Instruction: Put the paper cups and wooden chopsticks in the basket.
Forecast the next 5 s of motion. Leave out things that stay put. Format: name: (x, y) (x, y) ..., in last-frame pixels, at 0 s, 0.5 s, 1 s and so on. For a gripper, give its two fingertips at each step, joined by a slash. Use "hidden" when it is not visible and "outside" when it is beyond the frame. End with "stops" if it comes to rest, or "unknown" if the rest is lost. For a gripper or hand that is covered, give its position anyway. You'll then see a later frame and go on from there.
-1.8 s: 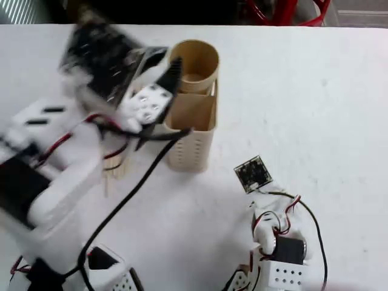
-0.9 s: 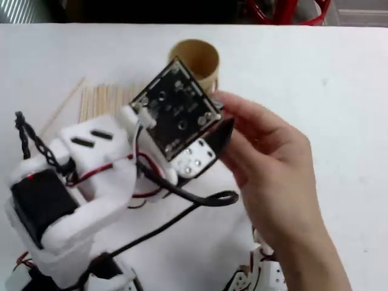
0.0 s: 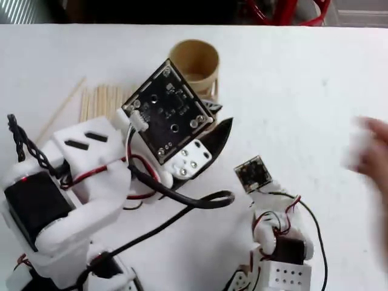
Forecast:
wooden chopstick: (127, 129) (127, 129) (127, 129) (127, 129) (127, 129) (127, 129) (127, 129) (123, 105) (117, 74) (128, 52) (204, 53)
left gripper: (222, 107)/(233, 118) (100, 64)/(117, 65) (78, 104)/(92, 105) (91, 117)/(103, 119) (112, 123)/(123, 125) (121, 127)/(132, 130) (125, 126)/(131, 128) (120, 113)/(124, 114) (112, 97)/(116, 98) (123, 71)/(128, 71) (201, 54)/(207, 57)

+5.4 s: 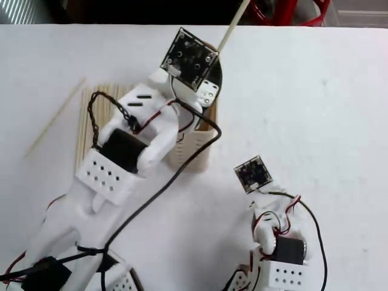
wooden chopstick: (217, 53) (197, 85) (181, 110) stops
wooden chopstick: (55, 118) (55, 118) (55, 118) (55, 118) (55, 118) (55, 118) (55, 119) (57, 122) (58, 124) stops
left gripper: (213, 55)/(218, 57) (119, 55)/(127, 57) (41, 66)/(52, 69) (30, 113)/(42, 117) (35, 112)/(47, 117) (48, 118)/(59, 126) (50, 120)/(61, 127) (51, 125)/(61, 133) (51, 126)/(58, 134) (54, 128)/(60, 133) (54, 129)/(59, 133)

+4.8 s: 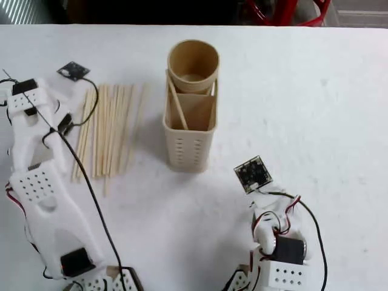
wooden chopstick: (59, 126) hidden hidden hidden hidden (191, 64) (188, 112) (177, 112) (172, 110) stops
left gripper: (58, 129)/(62, 133) (48, 130)/(53, 133) (61, 86)/(65, 87) (97, 55)/(103, 55) (150, 34)/(156, 34) (193, 18)/(202, 18) (150, 44)/(166, 46) (100, 99)/(114, 102) (123, 134)/(138, 139) (123, 138)/(139, 144) (122, 142)/(139, 148)

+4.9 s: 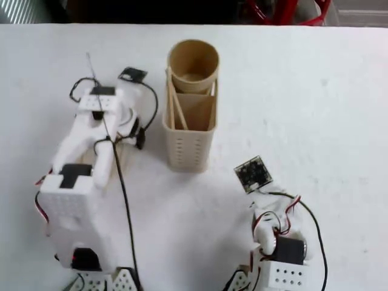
wooden chopstick: (126, 129) (124, 129) (121, 124) (115, 104) (99, 67) (167, 46) (185, 52) (194, 55) (201, 56) (212, 70) (230, 102)
left gripper: (122, 142)/(140, 149) (121, 142)/(133, 147) (118, 137)/(125, 141) (110, 118)/(114, 119) (94, 80)/(99, 81) (164, 44)/(170, 47) (179, 57)/(186, 60) (188, 59)/(194, 62) (195, 59)/(201, 61) (198, 58)/(205, 60) (193, 56)/(204, 60)

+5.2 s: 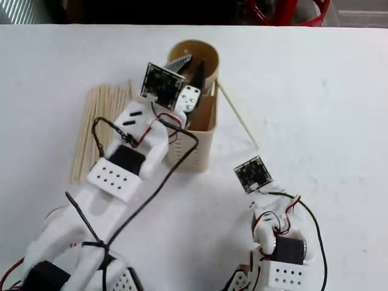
wooden chopstick: (237, 115) (237, 115) (237, 115) (237, 115) hidden hidden hidden hidden (270, 179) (271, 190) (273, 179)
left gripper: (192, 55)/(203, 60) (99, 72)/(105, 72) (99, 98)/(104, 98) stops
right gripper: (256, 213)/(261, 212) (256, 213)/(261, 212) (247, 215)/(252, 213) (247, 205)/(266, 176) (241, 177)/(264, 147) (235, 149)/(262, 117) (238, 130)/(263, 102) (263, 131)/(267, 129) (270, 145)/(274, 143) (269, 176)/(273, 174) (270, 172)/(275, 170)

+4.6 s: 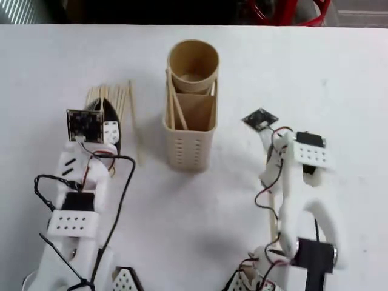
wooden chopstick: (271, 193) (273, 175) (276, 158) (287, 92) (233, 49) (203, 36) (187, 43) (181, 81) (180, 113) stops
left gripper: (99, 98)/(104, 98) (99, 98)/(104, 98) (99, 98)/(104, 98) (99, 98)/(104, 98) (99, 98)/(104, 98) (99, 98)/(104, 98) (99, 98)/(104, 98) (100, 99)/(105, 99) (99, 107)/(104, 108) (95, 125)/(101, 126) (102, 126)/(113, 128)
right gripper: (268, 183)/(273, 181) (271, 169)/(276, 167) (273, 156)/(278, 154) (283, 85)/(289, 85) (229, 41)/(236, 39) (198, 29)/(205, 27) (182, 30)/(193, 25) (204, 56)/(218, 50) (251, 111)/(259, 110) (266, 181)/(272, 180) (268, 201)/(273, 199)

